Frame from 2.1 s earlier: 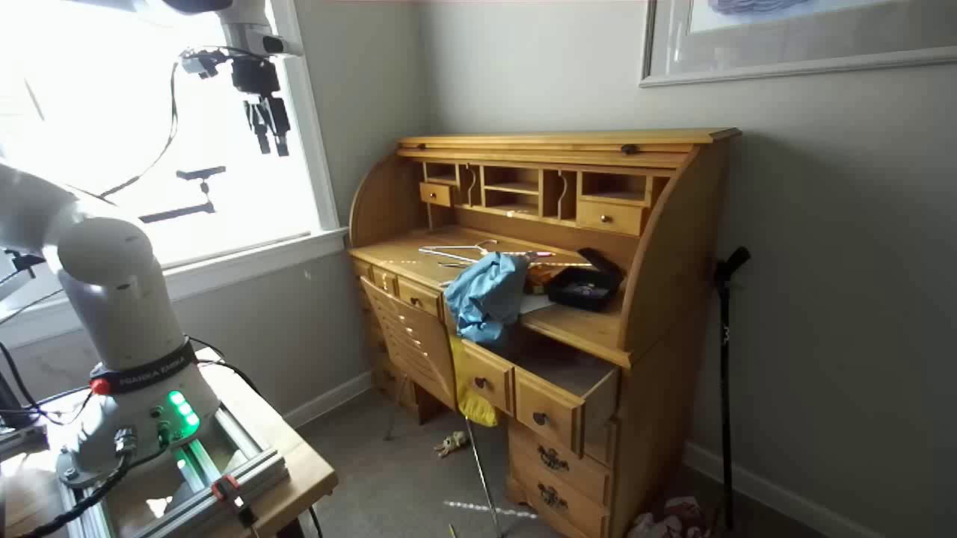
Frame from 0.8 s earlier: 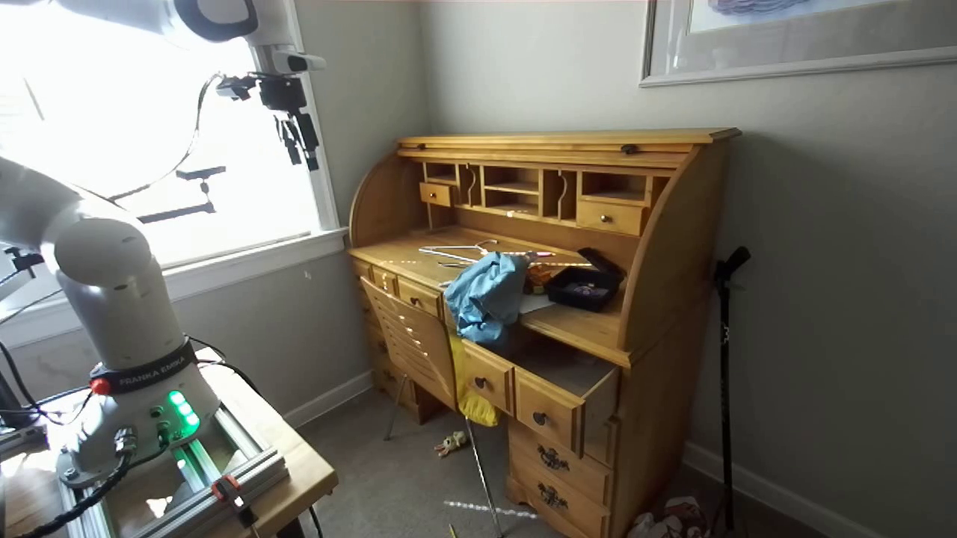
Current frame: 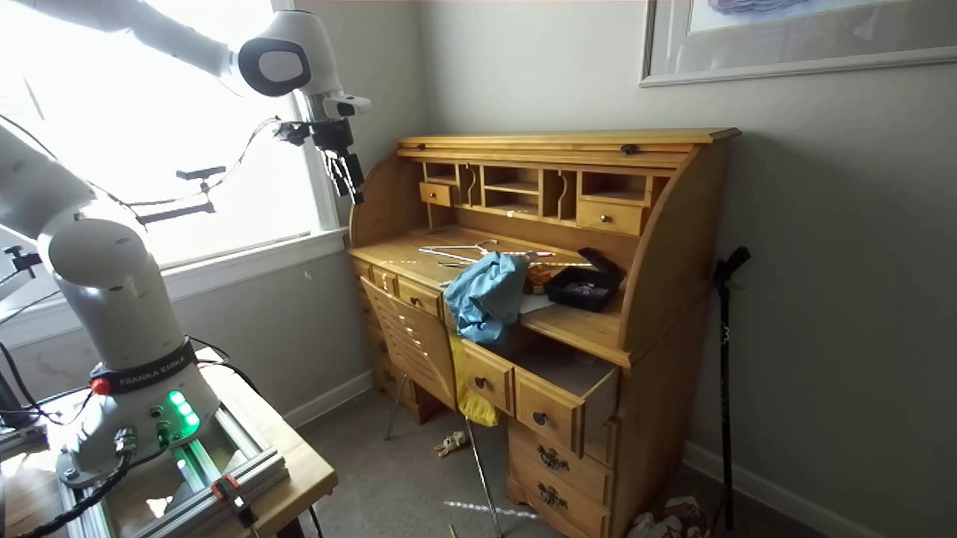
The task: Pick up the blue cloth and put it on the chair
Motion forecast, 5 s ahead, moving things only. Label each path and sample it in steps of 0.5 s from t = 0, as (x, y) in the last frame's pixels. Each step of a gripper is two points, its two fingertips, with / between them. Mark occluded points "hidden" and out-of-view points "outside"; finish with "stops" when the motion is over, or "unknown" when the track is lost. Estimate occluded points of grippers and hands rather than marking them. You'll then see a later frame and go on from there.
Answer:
gripper: (362, 203)/(347, 196) (362, 204)/(348, 197) (363, 206)/(349, 199) (371, 214)/(357, 207) (406, 259)/(394, 253) (452, 273)/(444, 267) (482, 283)/(475, 278) (482, 282)/(481, 276) (461, 299)/(464, 292) (459, 301)/(467, 291) (467, 302)/(480, 290)

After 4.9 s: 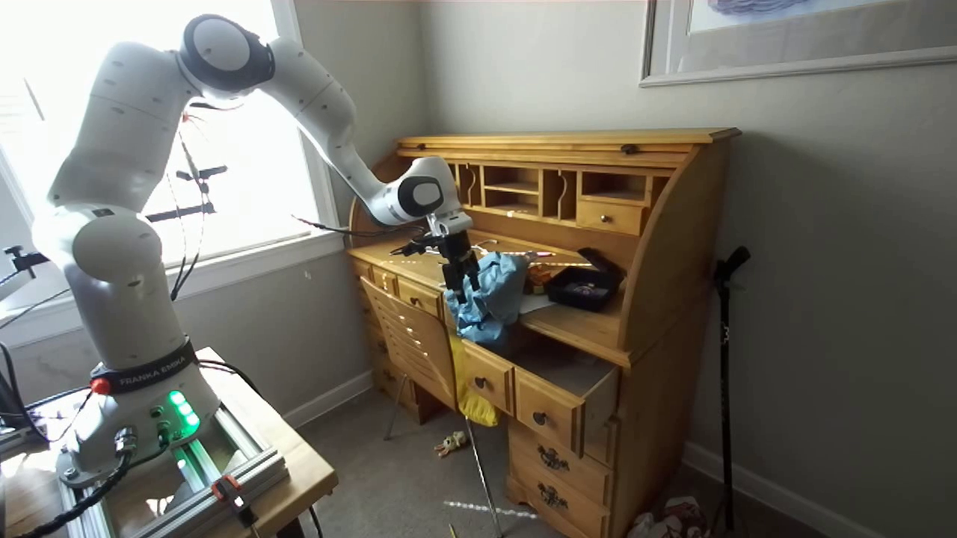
blue cloth: (487, 296) (487, 296) (487, 296) (487, 296) (487, 296) (487, 296) (487, 296) (487, 297) (487, 297) (488, 292) (483, 267)
gripper: (466, 302)/(479, 290) (467, 301)/(479, 292) (470, 295)/(475, 290) (458, 285)/(469, 272) (450, 289)/(465, 274) (467, 301)/(483, 283) (481, 308)/(495, 289) (486, 305)/(496, 292) (497, 301)/(499, 298) (507, 272)/(507, 271) (516, 182)/(516, 182)

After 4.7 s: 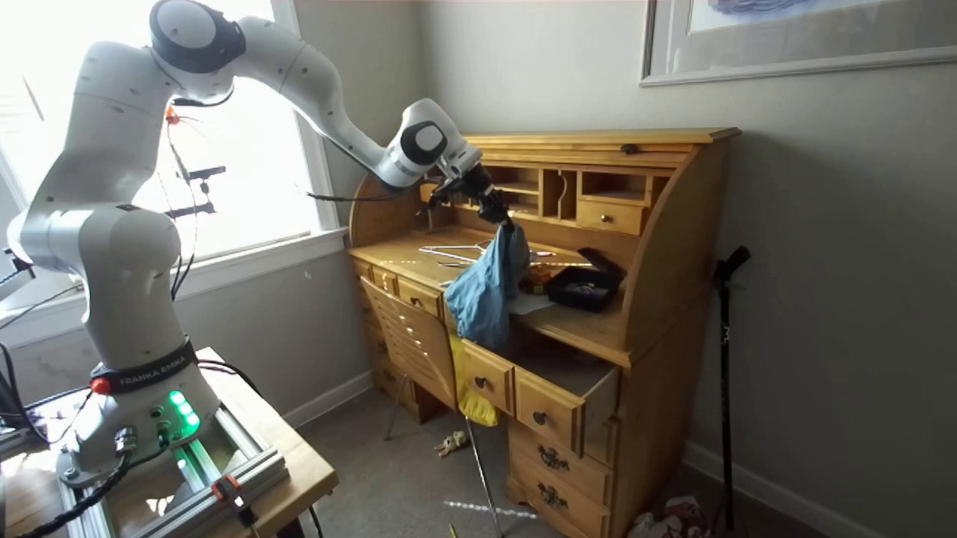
blue cloth: (489, 287) (479, 250) (463, 233) (450, 250) (441, 267) (429, 280) (417, 285) (414, 286) (387, 296) (380, 289) (367, 284)
gripper: (514, 230)/(515, 230) (498, 149)/(498, 149) (467, 118)/(467, 118) (452, 140)/(452, 139) (422, 164)/(422, 163) (396, 198)/(396, 198) (367, 207)/(367, 207) (370, 208)/(370, 207) (351, 253)/(351, 253) (353, 250)/(353, 249) (321, 229)/(321, 229)

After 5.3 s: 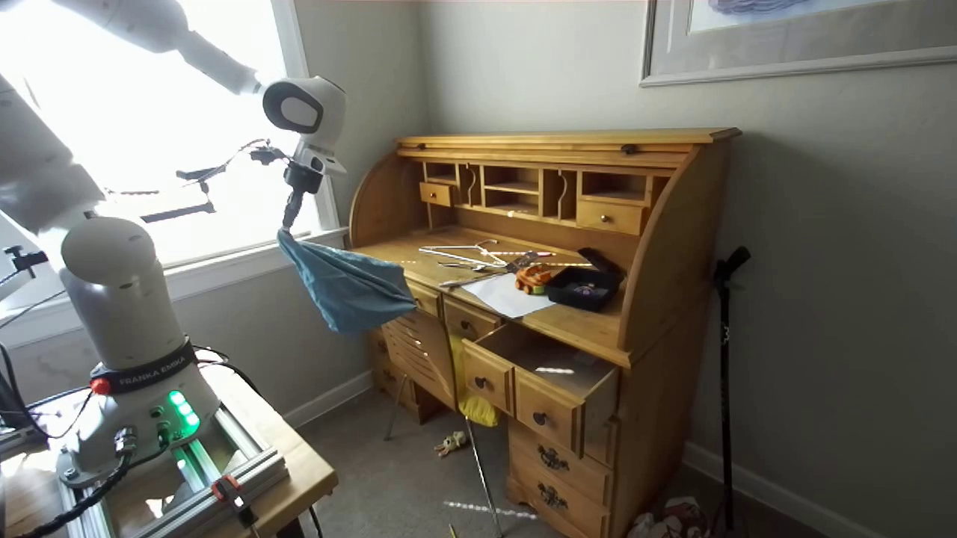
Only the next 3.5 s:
blue cloth: (350, 285) (353, 302) (362, 311) (369, 315) (376, 318) (382, 322) stops
gripper: (286, 240)/(286, 240) (285, 285)/(285, 284) (308, 313)/(308, 312) (329, 325)/(329, 324) (339, 331)/(340, 331) (339, 329)/(345, 325) (333, 297)/(347, 290) (332, 247)/(344, 236)

